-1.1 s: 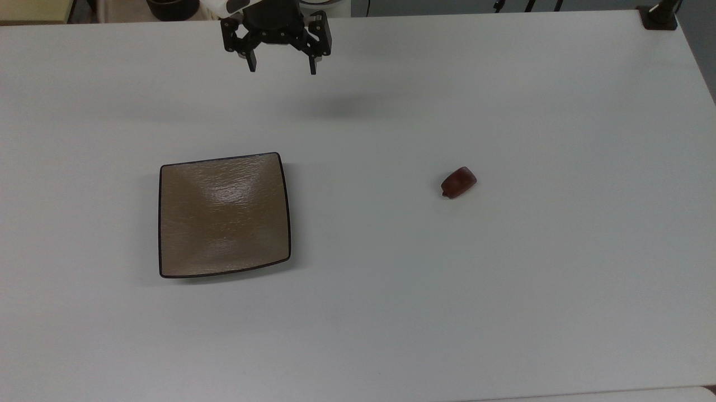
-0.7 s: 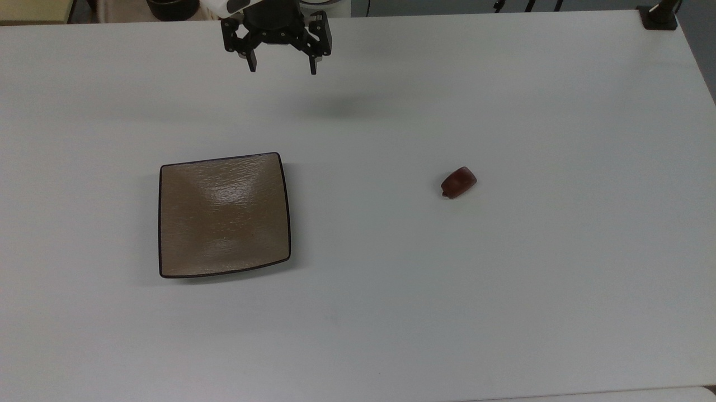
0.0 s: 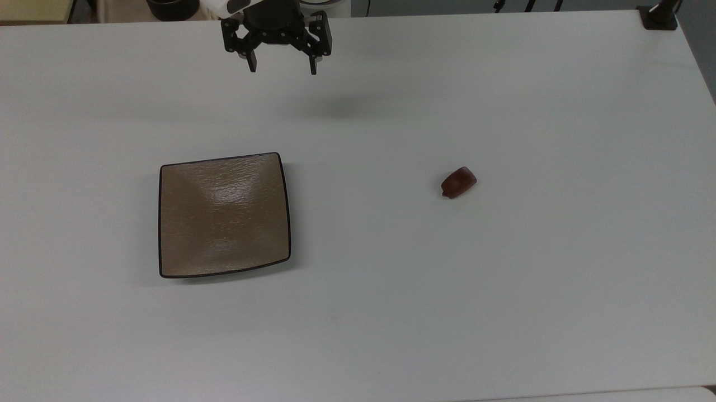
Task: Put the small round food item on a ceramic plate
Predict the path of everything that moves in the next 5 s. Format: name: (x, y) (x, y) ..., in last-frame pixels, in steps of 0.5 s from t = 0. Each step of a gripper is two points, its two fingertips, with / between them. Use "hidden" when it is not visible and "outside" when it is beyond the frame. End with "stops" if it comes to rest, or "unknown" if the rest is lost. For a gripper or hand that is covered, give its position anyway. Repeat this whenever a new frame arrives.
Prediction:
small reddish-brown food item: (459, 182) (459, 182) (459, 182) (459, 182) (459, 182) (459, 182) (459, 184) (458, 186) (445, 183) (394, 176) (294, 178)
gripper: (256, 69)/(311, 71) (279, 71)/(332, 76) (335, 94)/(386, 106) (408, 113)/(455, 132) (446, 136)/(488, 160) (450, 160)/(490, 183) (445, 175)/(482, 198) (457, 188)/(468, 195) (444, 184)/(450, 187) (390, 176)/(397, 177) (288, 176)/(296, 177)

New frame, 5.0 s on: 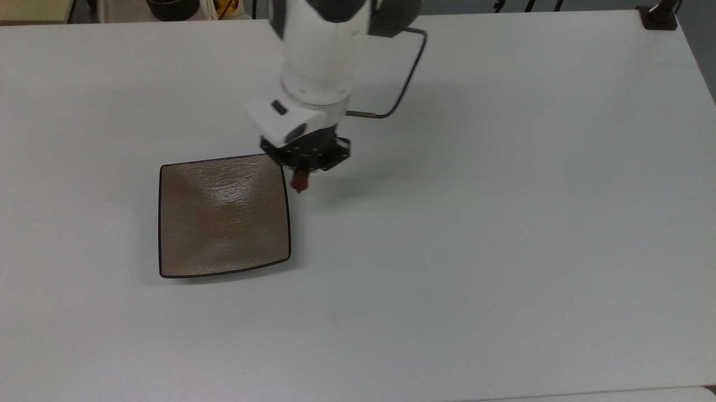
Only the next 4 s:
small reddish-brown food item: (301, 176) (229, 198) (219, 226) stops
gripper: (297, 176)/(304, 177) (217, 196)/(235, 199) (183, 212)/(235, 221) (178, 205)/(232, 215) (211, 128)/(264, 137) (242, 74)/(296, 80) (256, 55)/(311, 59) stops

